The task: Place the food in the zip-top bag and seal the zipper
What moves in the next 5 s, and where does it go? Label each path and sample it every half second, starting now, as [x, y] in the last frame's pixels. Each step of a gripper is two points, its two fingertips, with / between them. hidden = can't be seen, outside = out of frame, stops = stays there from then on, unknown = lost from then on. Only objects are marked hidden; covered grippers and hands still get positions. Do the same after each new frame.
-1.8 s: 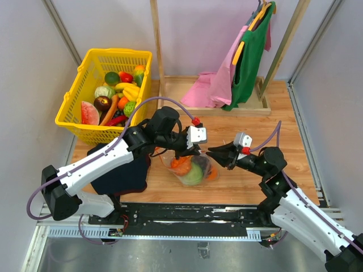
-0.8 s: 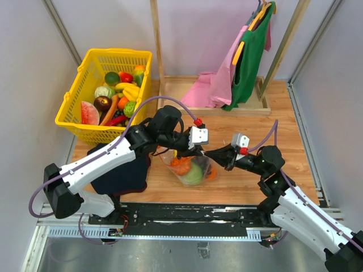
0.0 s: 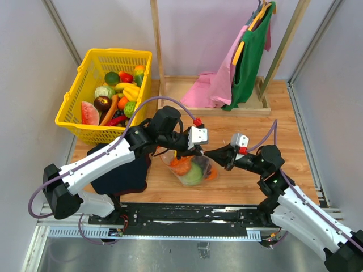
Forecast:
robot's left gripper: [202, 153]/[202, 154] [201, 155]/[201, 156] [202, 152]/[202, 153] [196, 153]/[197, 154] [199, 154]/[199, 155] [199, 153]/[199, 154] [197, 152]/[197, 153] [198, 153]/[198, 154] [198, 153]/[198, 154] [199, 152]/[199, 153] [194, 150]/[194, 151]
robot's right gripper: [204, 153]/[204, 153] [202, 155]/[203, 154] [206, 150]/[206, 150] [206, 150]/[207, 148] [201, 153]/[201, 149] [202, 151]/[202, 150] [208, 145]/[209, 144] [202, 152]/[204, 146] [202, 155]/[205, 145] [203, 150]/[203, 150] [216, 138]/[216, 137]

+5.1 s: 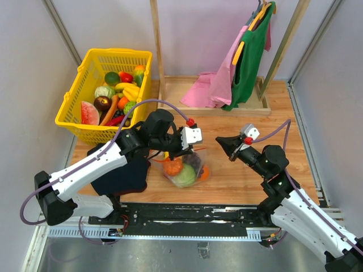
clear zip-top bag of produce: [183, 165] [185, 165] [186, 165] [187, 165] [189, 163] [190, 161] [197, 157] [204, 155] [206, 152] [206, 143] [202, 136]
robot's left gripper: [193, 151]/[193, 152] [195, 152]/[195, 153] [196, 152]/[196, 153] [196, 148]/[196, 150] [191, 149]/[191, 150] [187, 148]/[188, 149] [182, 147]/[182, 149] [175, 151]/[175, 152] [176, 145]/[177, 146] [181, 134]/[184, 136] [169, 116]/[185, 123]
robot's right gripper: [216, 138]/[216, 138] [202, 154]/[205, 145] [201, 151]/[201, 150] [208, 143]/[209, 143] [212, 142]/[212, 141] [218, 139]/[219, 138] [230, 137]/[230, 137] [239, 135]/[239, 135] [239, 134]/[240, 134] [232, 128]/[234, 128] [228, 129]/[240, 128]

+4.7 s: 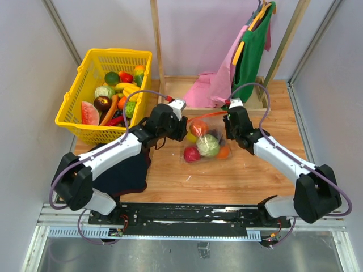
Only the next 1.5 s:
clear zip-top bag of produce: [206, 139] [199, 134] stops
robot's left gripper: [178, 128]/[187, 132] [157, 109]/[176, 116] [114, 110]/[137, 114] [102, 121]/[126, 121]
robot's right gripper: [229, 130]/[234, 129] [230, 127]/[251, 124] [257, 125]/[284, 125] [263, 130]/[290, 131]

